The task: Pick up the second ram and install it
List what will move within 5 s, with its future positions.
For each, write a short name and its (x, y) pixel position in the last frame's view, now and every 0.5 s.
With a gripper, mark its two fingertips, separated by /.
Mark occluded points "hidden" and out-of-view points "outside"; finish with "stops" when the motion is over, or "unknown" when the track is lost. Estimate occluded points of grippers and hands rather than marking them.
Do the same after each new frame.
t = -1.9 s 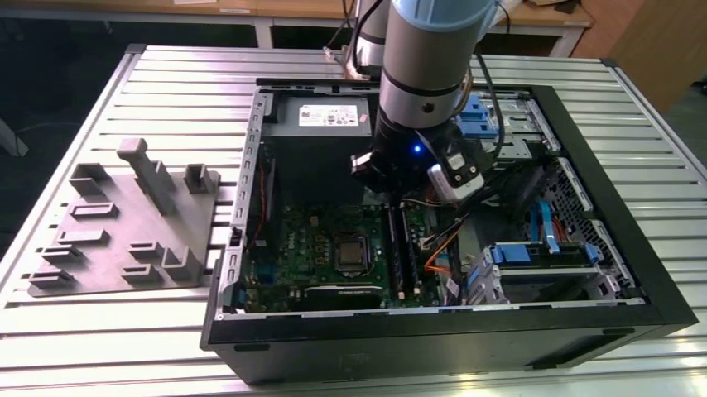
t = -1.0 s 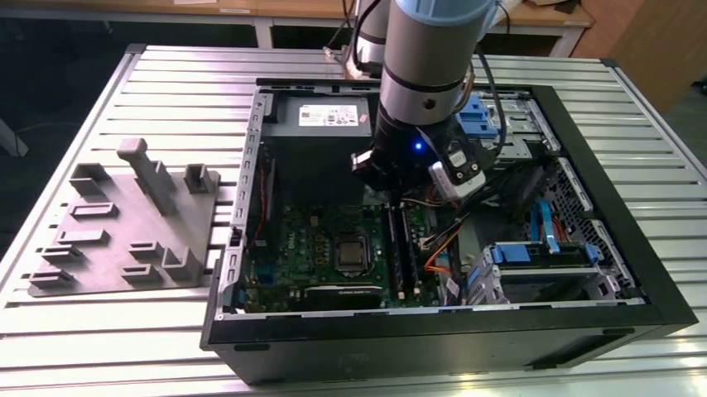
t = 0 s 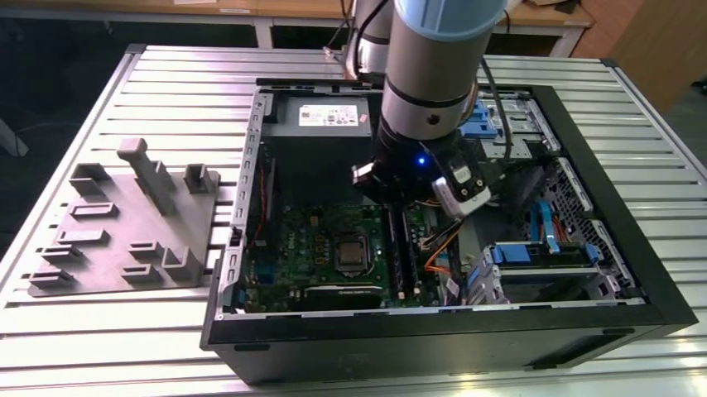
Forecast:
gripper: (399, 218)/(399, 218) (400, 227)/(400, 227) (402, 238)/(402, 238) (403, 246)/(403, 246) (404, 252)/(404, 252) (404, 255)/(404, 255) (404, 255)/(404, 255) (405, 258)/(404, 258) (405, 262)/(405, 262) stops

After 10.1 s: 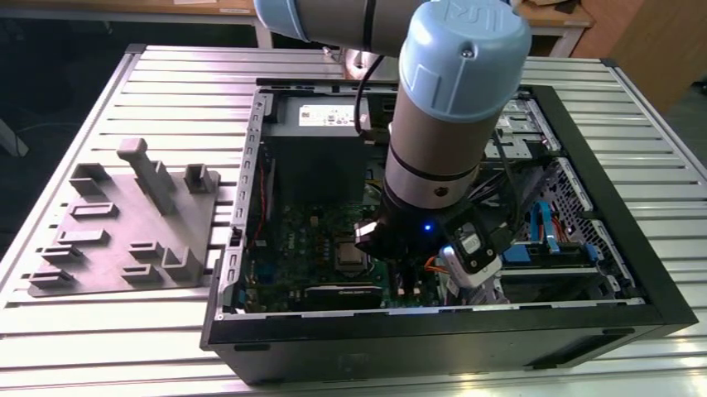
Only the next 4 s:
gripper: (403, 271)/(403, 271) (404, 268)/(404, 268) (406, 263)/(405, 263) (406, 263)/(405, 263) (405, 259)/(405, 259) (403, 249)/(403, 249) (402, 240)/(402, 240) stops

